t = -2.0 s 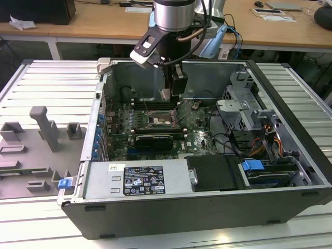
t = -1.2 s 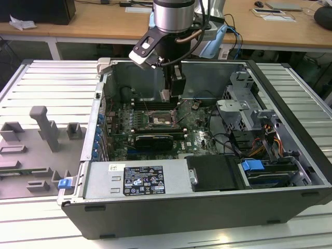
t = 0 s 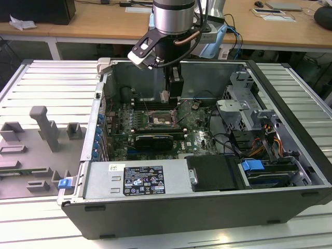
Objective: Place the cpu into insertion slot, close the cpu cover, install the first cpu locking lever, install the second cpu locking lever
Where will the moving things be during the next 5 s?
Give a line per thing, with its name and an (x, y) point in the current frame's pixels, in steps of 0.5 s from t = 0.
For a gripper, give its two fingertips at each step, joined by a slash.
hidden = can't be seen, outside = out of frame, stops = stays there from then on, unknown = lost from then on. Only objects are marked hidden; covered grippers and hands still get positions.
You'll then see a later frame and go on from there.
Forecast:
silver square CPU: (169, 96) (169, 97) (169, 98) (169, 98) (169, 98) (169, 100) (169, 101) (168, 102) stops
gripper: (173, 105)/(170, 93) (172, 105)/(170, 94) (172, 106)/(170, 94) (172, 106)/(170, 95) (172, 107)/(170, 95) (171, 107)/(170, 96) (171, 108)/(170, 96) (171, 109)/(169, 98) (170, 111)/(168, 100) stops

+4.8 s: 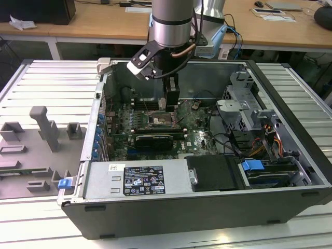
silver square CPU: (168, 104) (167, 104) (167, 105) (167, 106) (167, 106) (167, 107) (167, 108) (167, 109) stops
gripper: (170, 112)/(168, 101) (170, 112)/(168, 101) (170, 113)/(168, 102) (170, 114)/(168, 102) (170, 114)/(168, 103) (170, 115)/(168, 104) (170, 116)/(167, 105) (169, 117)/(167, 106) stops

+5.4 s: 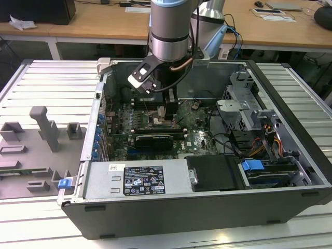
silver square CPU: (167, 112) (166, 112) (166, 112) (165, 112) (165, 113) (164, 113) (164, 113) (163, 113) (162, 113) (162, 116) (161, 117)
gripper: (169, 120)/(167, 109) (169, 120)/(167, 109) (168, 120)/(166, 109) (168, 121)/(166, 109) (167, 121)/(165, 110) (167, 121)/(165, 110) (166, 121)/(164, 110) (165, 120)/(163, 109) (164, 120)/(162, 109) (163, 122)/(162, 112) (163, 124)/(161, 113)

